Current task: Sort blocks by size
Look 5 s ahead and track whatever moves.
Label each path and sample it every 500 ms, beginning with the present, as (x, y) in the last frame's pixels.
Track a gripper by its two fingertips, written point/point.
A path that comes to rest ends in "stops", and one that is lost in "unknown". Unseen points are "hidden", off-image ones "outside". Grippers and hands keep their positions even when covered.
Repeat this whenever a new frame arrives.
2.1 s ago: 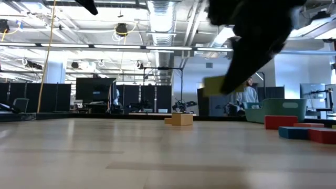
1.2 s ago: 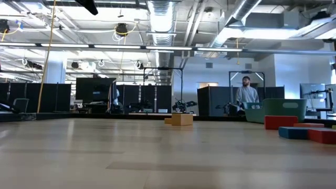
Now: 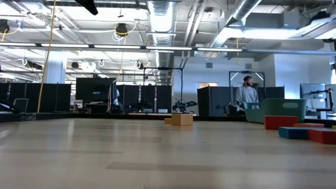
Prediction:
long red block: (324, 136) (324, 136) (324, 136) (324, 136) (324, 136) (323, 136) (320, 123) (317, 103) hidden hidden hidden
long blue block: (302, 133) (302, 133) (302, 133) (302, 133) (302, 133) (302, 133) (299, 133) (295, 133) stops

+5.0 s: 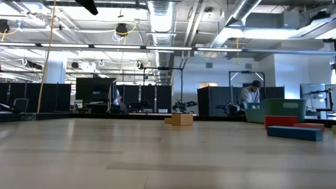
long blue block: (295, 133) (295, 133) (295, 133) (296, 133) (296, 133) (305, 124) (320, 110) hidden hidden hidden hidden
robot's right gripper: outside outside (300, 79)/(307, 84) (281, 127)/(287, 121) (280, 147)/(287, 141) (288, 145)/(290, 142) (334, 88)/(330, 89) outside outside outside outside

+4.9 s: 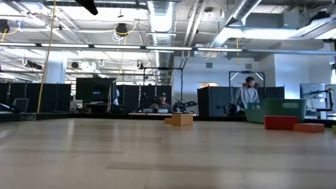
red rectangular block: (281, 123) (281, 123) (281, 123) (281, 123) (281, 123) (281, 123) (281, 123) (260, 121) (214, 124) stops
robot's left gripper: (97, 12)/(87, 2) (97, 12)/(87, 2) (103, 8)/outside outside (120, 1)/outside (110, 37)/(99, 31) (114, 41)/(103, 35) (96, 40)/(82, 33) (90, 34)/(74, 26) (124, 55)/(106, 54) (181, 94)/(173, 96)
robot's right gripper: outside outside outside (335, 51)/(335, 52) (279, 83)/(279, 80) (277, 103)/(276, 100) (284, 119)/(282, 115) (263, 121)/(263, 122) (199, 74)/(199, 83) (273, 85)/(269, 91) (326, 14)/(311, 31)

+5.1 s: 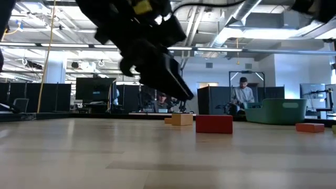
red rectangular block: (214, 124) (237, 124) (236, 124) (190, 124) (136, 122) (134, 122) (134, 122) (99, 95) hidden hidden hidden
robot's left gripper: (191, 96)/(185, 98) (229, 122)/(229, 123) (223, 129)/(222, 131) (176, 127)/(171, 126) (140, 98)/(132, 96) (140, 115)/(129, 119) (139, 129)/(131, 132) (106, 117)/(98, 118) outside outside outside
robot's right gripper: outside/(321, 23) outside outside outside outside outside outside outside/(332, 5) (289, 11)/(277, 21) (248, 9)/(241, 17) (242, 9)/(236, 17)

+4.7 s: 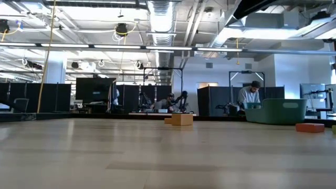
light orange block: (182, 120) (182, 120) (182, 120) (182, 120) (182, 120) (182, 120) (182, 120) (181, 120) (168, 113) (134, 85) (46, 3)
robot's left gripper: outside outside outside (102, 24)/(102, 23) (149, 55)/(154, 52) (163, 92)/(174, 94) (173, 107)/(188, 110) (173, 117)/(188, 124) (182, 122)/(186, 125) (142, 89)/(141, 91) (64, 14)/(55, 5)
robot's right gripper: (244, 8)/(237, 16) (242, 9)/(236, 17) (242, 11)/(236, 18) (259, 40)/(253, 46) (296, 36)/(284, 44) (299, 32)/(287, 41) (298, 32)/(286, 40) (304, 25)/(291, 34) (302, 24)/(290, 33) (288, 28)/(279, 35) (231, 49)/(232, 50)

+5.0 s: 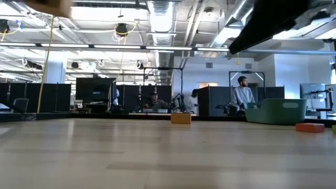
light orange block: (181, 119) (181, 119) (181, 119) (181, 119) (181, 119) (177, 120) (175, 122) (174, 122) (170, 122) (165, 121) (165, 121)
robot's left gripper: (64, 14)/(55, 5) outside outside outside outside outside outside outside stops
robot's right gripper: (231, 49)/(232, 50) (199, 68)/(203, 69) (180, 92)/(187, 91) (177, 87)/(184, 87) (179, 100)/(183, 100) (177, 119)/(180, 118) (175, 118)/(180, 117) (173, 116)/(179, 115) (169, 122)/(176, 121) (172, 125)/(176, 123) (173, 126)/(176, 124)

